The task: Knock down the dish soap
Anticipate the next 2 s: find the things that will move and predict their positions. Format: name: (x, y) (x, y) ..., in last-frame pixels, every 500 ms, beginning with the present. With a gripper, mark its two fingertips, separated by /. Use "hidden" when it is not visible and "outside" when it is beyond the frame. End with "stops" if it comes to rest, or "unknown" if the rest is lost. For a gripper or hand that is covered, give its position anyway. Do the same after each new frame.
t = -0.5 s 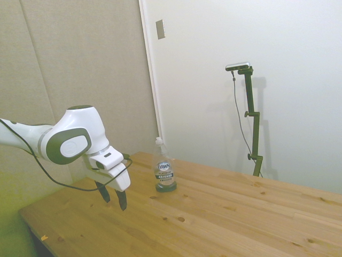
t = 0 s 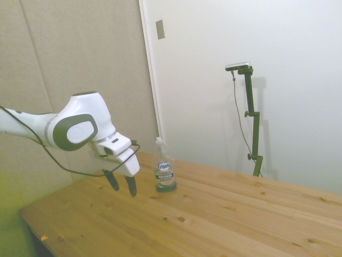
gripper: (133, 194)/(118, 188) (158, 174)/(144, 171) (167, 169)/(160, 167) (163, 161)/(162, 161) (162, 162)/(162, 162)

